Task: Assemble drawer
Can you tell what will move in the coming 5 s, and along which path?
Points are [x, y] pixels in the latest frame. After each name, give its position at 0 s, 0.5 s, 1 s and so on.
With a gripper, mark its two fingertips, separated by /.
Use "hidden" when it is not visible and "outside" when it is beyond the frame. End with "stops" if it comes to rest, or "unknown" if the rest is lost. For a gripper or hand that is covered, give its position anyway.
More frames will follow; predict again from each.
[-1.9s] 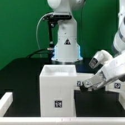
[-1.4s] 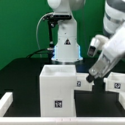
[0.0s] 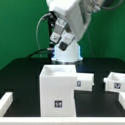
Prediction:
gripper: [55, 41]/[60, 48] [59, 47]/[65, 51] [49, 54]/[59, 54] [46, 51]/[60, 50] [35, 50]/[53, 50] [30, 50]/[51, 49] [27, 52]/[49, 52] [30, 58]/[53, 59] [30, 59]/[54, 60] [25, 65]/[49, 66] [29, 76]/[52, 77]

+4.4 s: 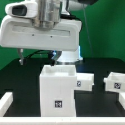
white drawer housing: [58, 92] [58, 92] [57, 92] [57, 90] [56, 88] [52, 85] [51, 81] [49, 79] [51, 77] [61, 76] [71, 77]
gripper: [25, 64]/[49, 65] [29, 75]/[52, 76] [32, 76]/[48, 77] [39, 76]/[41, 76] [49, 72]/[50, 72] [45, 72]/[45, 71] [54, 69]/[54, 68] [59, 68]/[58, 67] [65, 67]/[64, 66] [81, 65]/[80, 65] [84, 66]/[83, 66]

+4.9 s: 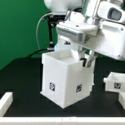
white drawer housing: [68, 77] [82, 80] [93, 87] [98, 92] [99, 92] [101, 93] [102, 94] stops
gripper: [84, 66]/[83, 65] [95, 69]/[94, 69] [115, 80]/[113, 79] [118, 85]/[115, 83] [124, 89]/[106, 78] [116, 75]/[110, 66] [110, 74]/[114, 68] [100, 64]/[117, 64] [95, 60]/[119, 64] [93, 60]/[117, 64] [88, 67]/[106, 73]

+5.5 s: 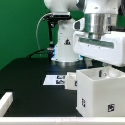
white drawer housing: [102, 94] [103, 92] [105, 92] [108, 93] [111, 95] [111, 95] [112, 95] stops
gripper: [90, 72]/[103, 77] [90, 73]/[92, 74] [90, 74]/[91, 74] [90, 78]/[92, 78] [94, 80]/[95, 80] [97, 80]/[98, 80] [87, 62]/[103, 62] [80, 52]/[103, 51] [80, 53]/[102, 54] [91, 58]/[111, 59] [91, 58]/[111, 59]

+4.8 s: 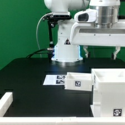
gripper: [91, 58]/[111, 59] [91, 58]/[111, 59] [89, 64]/[108, 66] [91, 66]/[110, 67] [109, 61]/outside [114, 63]/outside [123, 67]/outside [122, 72]/[124, 69] [122, 74]/[124, 71] [116, 78]/[119, 75] [114, 81]/[117, 77]

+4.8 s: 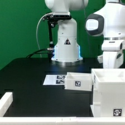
small white drawer with knob: hidden hidden hidden [98, 62] [80, 69] [76, 72] [73, 73] [72, 74] [63, 84] [62, 86] [60, 89]
gripper: [114, 80]/[117, 77] [115, 80]/[116, 78] [115, 79]/[115, 79] [106, 60]/[106, 60] [75, 65]/[75, 65] [72, 68]/[72, 68] [69, 65]/[69, 65] [69, 66]/[69, 66] [59, 75]/[60, 74] [59, 76]/[59, 75] [56, 81]/[56, 80]

